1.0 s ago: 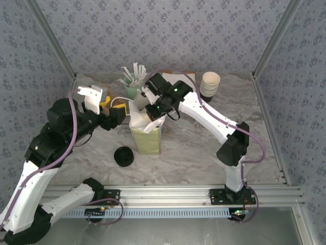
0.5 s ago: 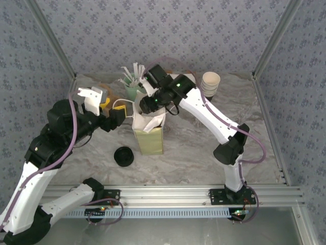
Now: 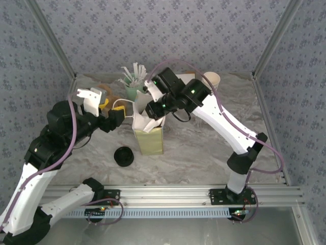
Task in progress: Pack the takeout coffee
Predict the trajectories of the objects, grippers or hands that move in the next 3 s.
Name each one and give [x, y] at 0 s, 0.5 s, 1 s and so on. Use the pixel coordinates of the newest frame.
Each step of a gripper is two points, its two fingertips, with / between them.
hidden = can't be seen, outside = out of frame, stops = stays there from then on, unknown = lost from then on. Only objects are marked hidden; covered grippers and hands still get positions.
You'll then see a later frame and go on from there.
robot's left gripper: [109, 101]/[124, 107] [109, 101]/[124, 107] [109, 101]/[124, 107] [86, 96]/[109, 95] [67, 120]/[86, 110] [79, 130]/[96, 124] [88, 123]/[105, 119]
robot's right gripper: [149, 113]/[151, 112] [150, 121]/[152, 120] [147, 113]/[149, 112] [179, 89]/[188, 86] [229, 110]/[247, 116] [226, 123]/[243, 128] [219, 119]/[236, 120]

